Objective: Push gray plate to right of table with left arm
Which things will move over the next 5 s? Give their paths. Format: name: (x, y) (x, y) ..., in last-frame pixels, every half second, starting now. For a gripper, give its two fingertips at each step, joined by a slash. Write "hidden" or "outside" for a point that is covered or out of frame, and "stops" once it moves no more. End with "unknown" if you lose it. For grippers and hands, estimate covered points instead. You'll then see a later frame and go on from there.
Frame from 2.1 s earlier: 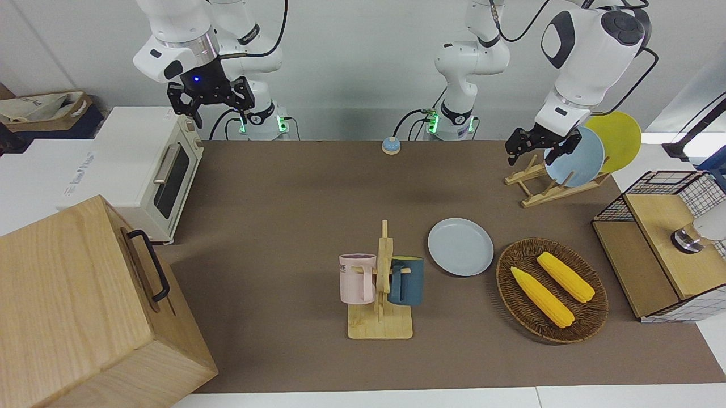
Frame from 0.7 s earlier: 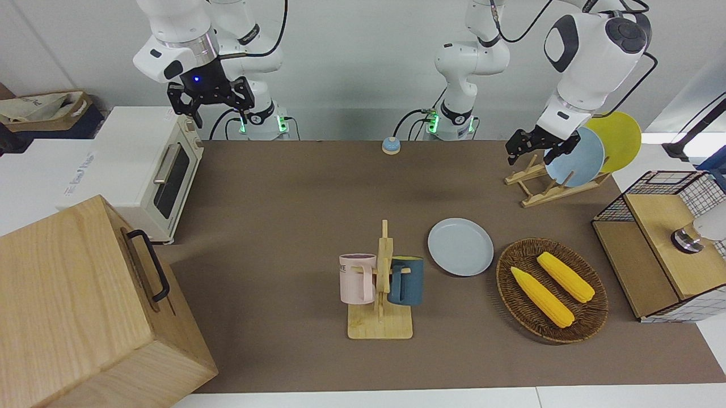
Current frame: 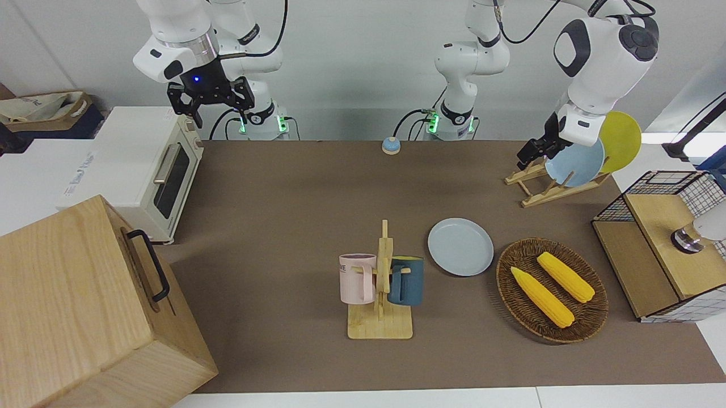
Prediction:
gray plate: (461, 246) (461, 246) (461, 246) (461, 246) (461, 246) (461, 246) (461, 246) (461, 246) (451, 245) (437, 244) (418, 240)
robot's left gripper: (521, 167)/(547, 157) (513, 183)/(533, 168) (503, 199)/(520, 184) (481, 215)/(497, 198) (474, 226)/(489, 208) (466, 231)/(481, 213) (466, 234)/(478, 219) (471, 229)/(473, 228) (472, 229)/(473, 228) (454, 227)/(455, 226) (429, 221)/(430, 220)

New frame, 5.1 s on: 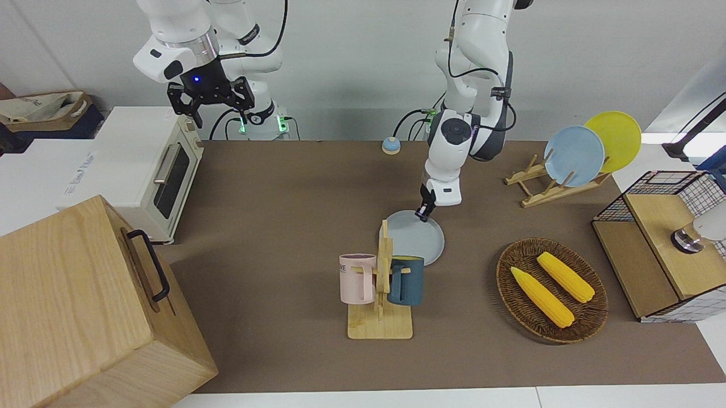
gray plate: (412, 238) (388, 232) (355, 232) (342, 232) (326, 228) (314, 227) (304, 226) (295, 225) stops
robot's left gripper: (423, 220)/(424, 219) (396, 215)/(397, 214) (370, 215)/(371, 214) (349, 213)/(350, 212) (332, 209)/(333, 208) (314, 210)/(315, 209) (309, 208)/(310, 207) (305, 211)/(313, 204) (303, 212)/(323, 196) (327, 211)/(351, 196) (370, 201)/(399, 186)

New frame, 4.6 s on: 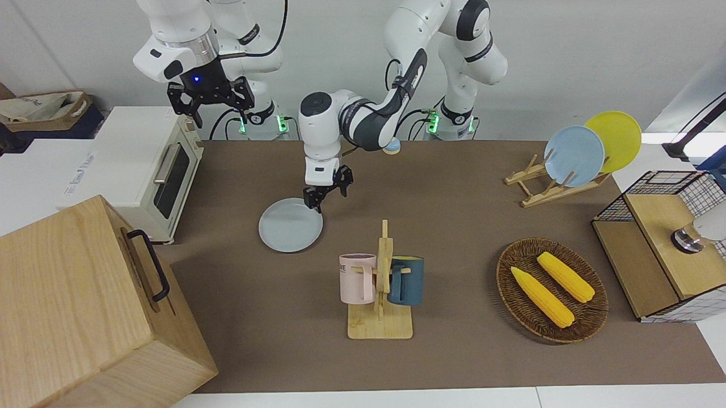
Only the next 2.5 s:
robot's left gripper: (335, 210)/(360, 196) (377, 198)/(406, 184) (419, 182)/(451, 172) (469, 169)/(505, 166) (514, 151)/(551, 151) (522, 135)/(557, 138)

